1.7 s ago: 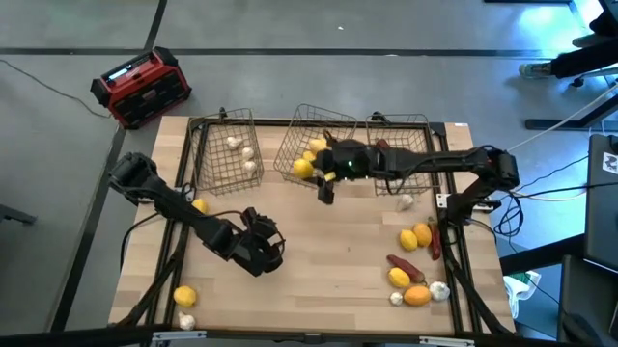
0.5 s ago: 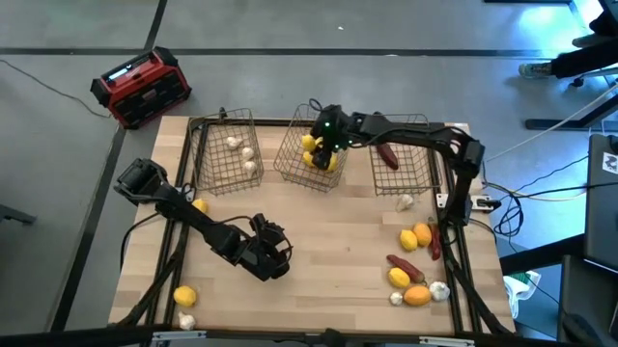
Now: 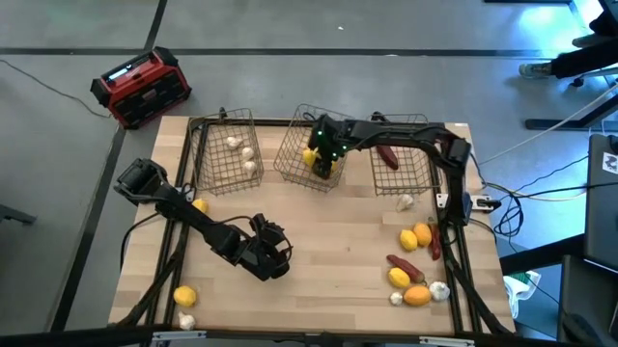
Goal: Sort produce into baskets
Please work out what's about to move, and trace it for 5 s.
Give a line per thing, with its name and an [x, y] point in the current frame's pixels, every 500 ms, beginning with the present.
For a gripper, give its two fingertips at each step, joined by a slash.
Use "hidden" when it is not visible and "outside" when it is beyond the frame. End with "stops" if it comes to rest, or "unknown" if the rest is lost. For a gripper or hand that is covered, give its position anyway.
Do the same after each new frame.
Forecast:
yellow lemon: [311, 156] [311, 159] [312, 161] [309, 177] stops
robot's left gripper: [285, 231]/[292, 247] [285, 231]/[293, 247] [285, 231]/[293, 247] [284, 231]/[293, 247] [279, 228]/[287, 244] [278, 238]/[280, 257] [274, 245]/[274, 264] [225, 273]/[224, 293] [202, 288]/[201, 306] [193, 292]/[194, 310] [191, 285]/[194, 305]
robot's right gripper: [314, 165]/[317, 158] [318, 171]/[321, 163] [318, 174]/[322, 162] [321, 168]/[325, 154] [331, 177]/[334, 158] [342, 224]/[339, 204] [344, 232]/[341, 212] [338, 227]/[335, 208] [337, 222]/[335, 203] stops

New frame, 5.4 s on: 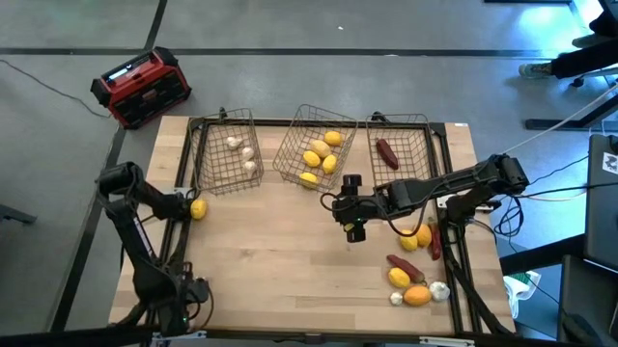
yellow lemon: hidden hidden hidden hidden hidden [275, 247] [301, 235] [306, 228] [312, 220] [312, 215] [310, 209]
robot's left gripper: [187, 291]/[184, 313] [188, 289]/[184, 311] [186, 287]/[186, 304] [200, 278]/[205, 294] [234, 264]/[240, 279] [274, 243]/[281, 257] [313, 226]/[315, 241] [319, 215]/[322, 231] [319, 212]/[322, 229] [319, 209]/[322, 226] [315, 200]/[320, 218]
robot's right gripper: [336, 218]/[335, 198] [336, 218]/[335, 198] [335, 218]/[334, 198] [335, 223]/[334, 203] [330, 233]/[329, 214] [322, 236]/[321, 217] [311, 240]/[308, 221] [305, 242]/[300, 222] [303, 236]/[299, 220] [302, 232]/[299, 212] [303, 226]/[302, 205]

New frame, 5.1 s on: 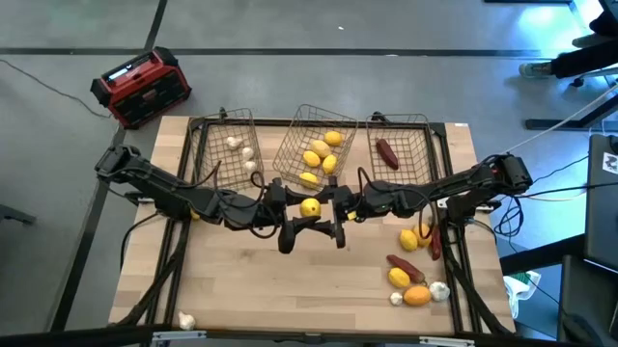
yellow lemon: [310, 208] [310, 208] [310, 208] [309, 199] [314, 169] [316, 145] [309, 142] [305, 148] [303, 155] [300, 164] [294, 168]
robot's left gripper: [314, 200]/[319, 217] [315, 200]/[319, 217] [314, 197]/[320, 218] [279, 202]/[286, 221] [279, 219]/[288, 236] stops
robot's right gripper: [303, 225]/[301, 204] [303, 220]/[302, 207] [303, 221]/[302, 206] [302, 214]/[303, 199] [307, 180]/[310, 167] [314, 153]/[319, 143] [305, 150]/[310, 141] [305, 164]/[310, 155] [305, 168]/[310, 159] [304, 170]/[311, 157] [308, 162]/[314, 148]

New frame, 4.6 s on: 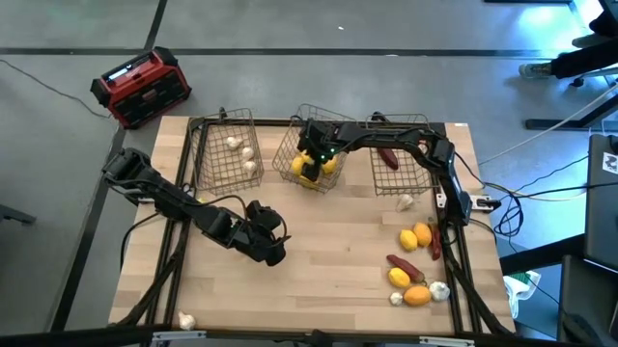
robot's left gripper: [281, 219]/[290, 237] [281, 220]/[291, 237] [285, 220]/[295, 236] [290, 223]/[299, 242] [264, 261]/[270, 278] [217, 298]/[227, 314] [186, 313]/[198, 328] [178, 314]/[188, 329] [178, 315]/[188, 329] [177, 315]/[182, 324] [207, 304]/[211, 313]
robot's right gripper: [304, 170]/[311, 156] [309, 162]/[315, 147] [312, 193]/[310, 173] [326, 227]/[321, 206] [328, 229]/[324, 209] [322, 225]/[318, 205] stops

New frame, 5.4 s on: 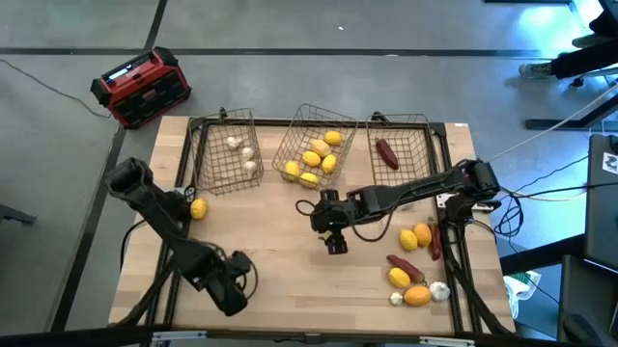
white garlic bulb: hidden [251, 227] [238, 173] hidden hidden hidden hidden hidden hidden [236, 162] [236, 162]
robot's left gripper: [233, 282]/[237, 291] [251, 228]/[256, 237] [236, 173]/[243, 179] [227, 151]/[235, 157] [229, 153]/[236, 158] [229, 156]/[236, 161] [230, 157]/[237, 162] [227, 154]/[240, 161] [252, 153]/[261, 161] [263, 181]/[270, 193] [243, 213]/[251, 225]

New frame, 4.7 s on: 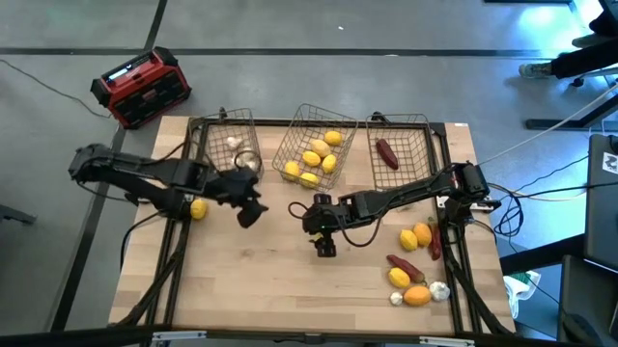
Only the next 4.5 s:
robot's left gripper: [262, 196]/[268, 208] [231, 215]/[241, 227] [206, 209]/[217, 222] [201, 207]/[211, 220] [198, 209]/[208, 221] [197, 206]/[204, 215] [200, 215]/[206, 223] [217, 227]/[224, 235] [213, 222]/[218, 232] [203, 218]/[213, 231]

